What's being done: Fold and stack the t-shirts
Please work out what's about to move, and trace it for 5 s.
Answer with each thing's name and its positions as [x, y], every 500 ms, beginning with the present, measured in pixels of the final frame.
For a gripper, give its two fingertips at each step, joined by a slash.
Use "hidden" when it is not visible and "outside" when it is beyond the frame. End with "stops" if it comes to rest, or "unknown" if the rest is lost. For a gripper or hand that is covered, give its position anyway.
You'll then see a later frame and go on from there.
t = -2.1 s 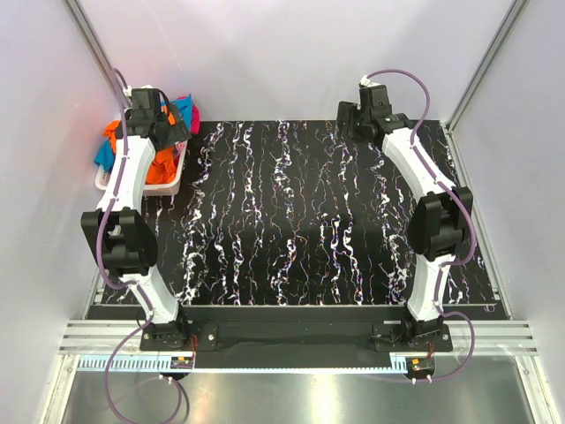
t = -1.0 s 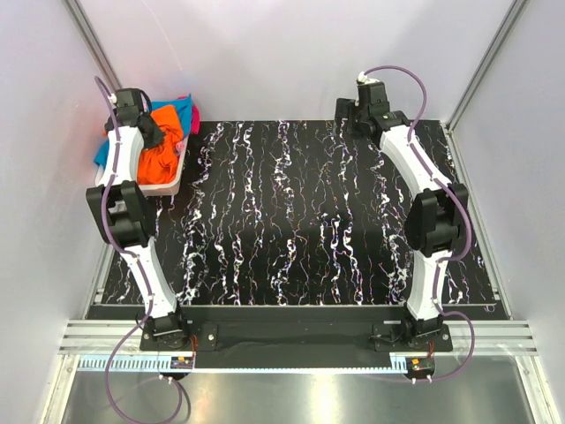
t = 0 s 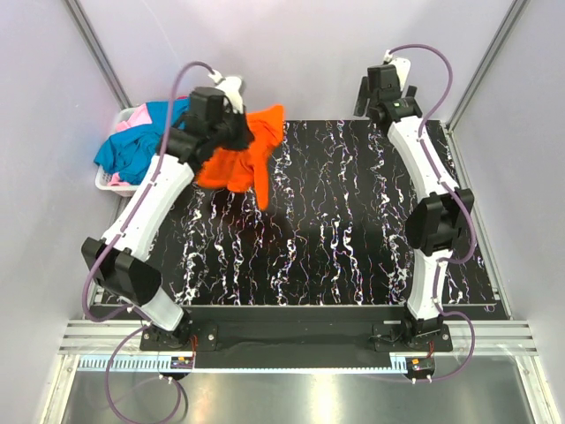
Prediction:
orange t-shirt: [240, 154] [295, 215] [295, 216] [295, 216] [295, 216] [296, 217] [296, 218] [296, 218] [296, 220] [287, 206] [268, 189]
robot's left gripper: [251, 137]/[251, 137] [259, 172]/[287, 179] [256, 189]/[266, 187] [248, 185]/[255, 181] [246, 196]/[255, 191] [250, 169]/[263, 163] [256, 174]/[268, 169] [268, 173]/[278, 169] [275, 175]/[275, 175] [244, 132]/[244, 132] [226, 120]/[226, 120]
robot's right gripper: [368, 110]/[396, 116] [375, 114]/[403, 122] [335, 144]/[360, 146] [302, 147]/[316, 149] [273, 175]/[287, 175] [289, 187]/[305, 186] [295, 193]/[309, 193] [295, 193]/[309, 193] [300, 193]/[309, 193] [316, 179]/[329, 179] [315, 179]/[332, 179]

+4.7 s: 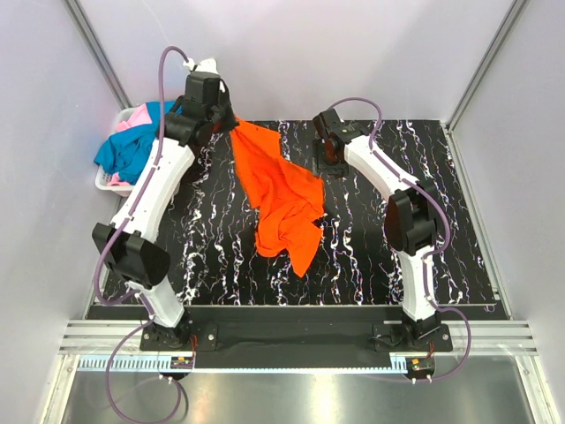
orange t-shirt: [280, 194] [258, 185] [243, 185] [237, 189] [237, 194] [237, 196] [239, 196] [241, 194] [242, 184] [245, 172] [247, 175]
robot's left gripper: [233, 118]/[233, 118] [216, 104]/[216, 104] [196, 79]/[196, 79] [193, 93]/[193, 93] [190, 112]/[190, 112] [188, 119]/[188, 119] [184, 126]/[184, 126] [184, 130]/[184, 130] [184, 132]/[184, 132] [161, 106]/[161, 106] [169, 74]/[169, 74]
robot's right gripper: [319, 177]/[335, 177] [307, 181]/[323, 181] [297, 181]/[312, 182] [273, 185]/[287, 186] [260, 185]/[272, 187] [248, 196]/[260, 196] [253, 192]/[265, 191] [257, 186]/[264, 185] [264, 185]/[264, 185] [301, 111]/[301, 111] [332, 113]/[361, 108]

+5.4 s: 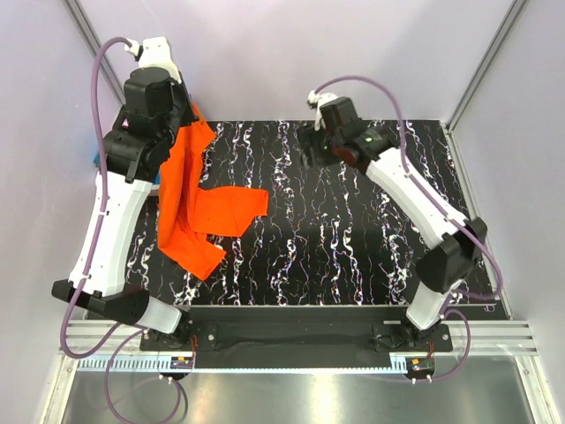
orange t-shirt: [200, 203] [201, 211] [200, 215] [200, 219] [199, 221] [197, 222] [196, 223] [196, 223] [195, 223] [196, 224] [211, 217]
robot's left gripper: [185, 99]/[185, 99] [166, 128]/[166, 128] [144, 143]/[144, 143] [148, 159]/[148, 159] [145, 167]/[145, 167] [144, 172]/[144, 172] [143, 175]/[143, 175] [143, 175]/[143, 175] [143, 175]/[143, 175] [144, 178]/[144, 178] [147, 180]/[147, 180]
robot's right gripper: [303, 162]/[325, 156] [265, 209]/[278, 206] [238, 197]/[248, 194] [234, 200]/[244, 197] [220, 207]/[228, 204] [218, 207]/[225, 204] [215, 207]/[222, 204] [213, 208]/[219, 206] [213, 208]/[218, 206] [218, 208]/[218, 208] [254, 186]/[254, 186]

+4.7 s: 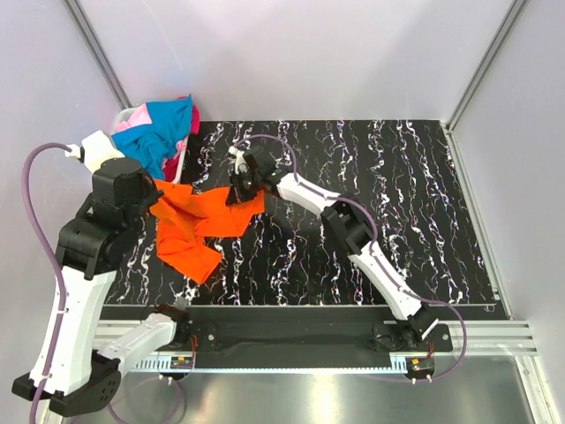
orange t-shirt: [198, 224] [223, 210] [247, 195] [267, 177] [283, 157] [283, 176] [280, 208] [284, 230] [292, 217] [296, 212] [296, 214]
robot's left gripper: [145, 180]/[145, 180] [151, 176]/[151, 176] [145, 134]/[145, 134] [152, 94]/[152, 94] [166, 56]/[166, 56] [123, 77]/[123, 77] [130, 57]/[130, 57] [218, 122]/[218, 122] [223, 123]/[223, 123] [223, 130]/[223, 130] [217, 122]/[217, 122]
robot's right gripper: [228, 205]/[228, 205] [273, 163]/[273, 163] [347, 122]/[347, 122] [396, 118]/[396, 118] [415, 109]/[415, 109] [470, 111]/[470, 111] [443, 101]/[443, 101] [369, 151]/[369, 151] [371, 138]/[371, 138] [372, 141]/[372, 141] [376, 149]/[376, 149]

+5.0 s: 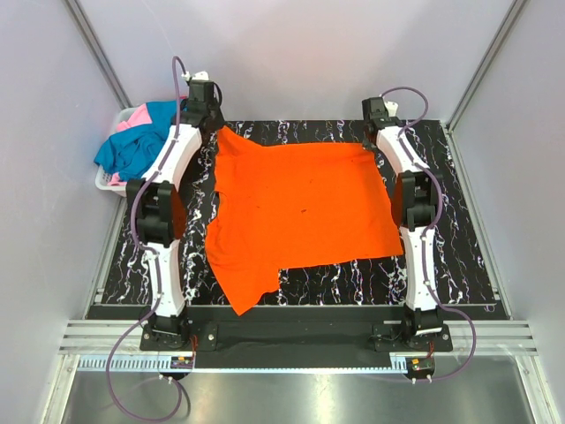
orange t-shirt: [296, 214] [296, 220] [296, 225] [297, 230] [297, 231] [297, 231] [299, 229] [313, 221] [325, 214] stops
robot's left gripper: [217, 122]/[217, 122] [219, 135]/[219, 135] [219, 151]/[219, 151] [217, 194]/[226, 192] [214, 200]/[230, 194] [240, 175]/[254, 170] [243, 185]/[256, 181] [236, 184]/[249, 180] [239, 173]/[251, 168] [252, 167]/[260, 162] [257, 165]/[257, 165]
robot's right gripper: [376, 151]/[376, 151] [386, 155]/[386, 155] [389, 167]/[389, 167] [388, 184]/[388, 184] [388, 180]/[390, 181] [364, 178]/[366, 179] [356, 191]/[363, 194] [373, 178]/[378, 181] [386, 175]/[389, 177] stops

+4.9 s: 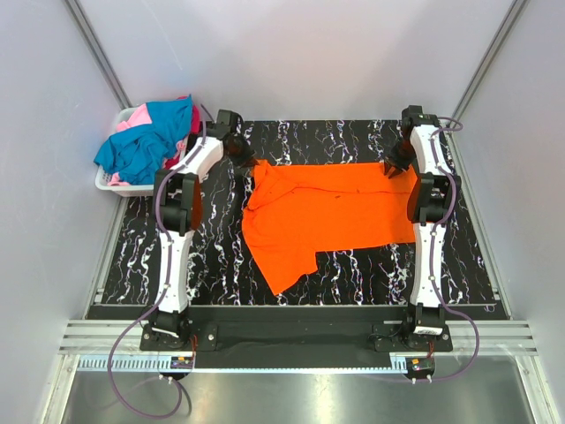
orange t-shirt: [326, 214] [323, 211] [327, 209] [331, 207] [333, 206] [333, 206] [333, 206] [333, 206] [333, 206] [331, 204] [324, 200]
robot's left gripper: [257, 164]/[257, 164] [240, 157]/[240, 157] [222, 155]/[234, 147] [235, 163]/[244, 155] [265, 172]/[274, 166] [254, 170]/[264, 164] [248, 168]/[253, 165] [243, 166]/[254, 159] [253, 166]/[258, 162] [254, 162]/[254, 162] [241, 153]/[241, 153]
robot's right gripper: [386, 175]/[389, 177] [387, 176]/[388, 177] [396, 175]/[396, 175] [402, 174]/[402, 174] [401, 175]/[401, 175] stops

